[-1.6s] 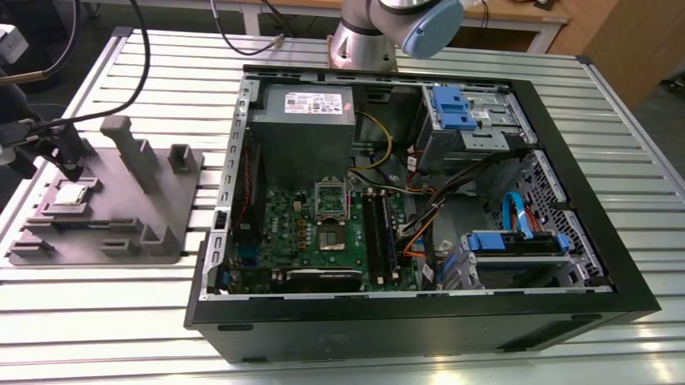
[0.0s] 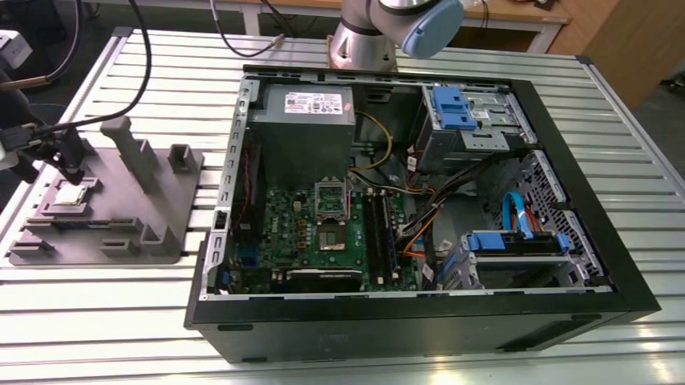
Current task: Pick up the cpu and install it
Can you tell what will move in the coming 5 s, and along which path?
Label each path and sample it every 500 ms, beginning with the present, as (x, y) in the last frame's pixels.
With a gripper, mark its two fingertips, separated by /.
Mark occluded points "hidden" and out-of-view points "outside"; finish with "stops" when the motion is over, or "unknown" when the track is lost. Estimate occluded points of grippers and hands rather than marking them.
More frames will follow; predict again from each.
gripper: (86, 190)/(47, 189) (87, 191)/(48, 190) (89, 192)/(50, 191) (90, 193)/(51, 193) (92, 197)/(54, 197) (94, 199)/(56, 199) (96, 201)/(58, 200) (98, 203)/(60, 203) stops

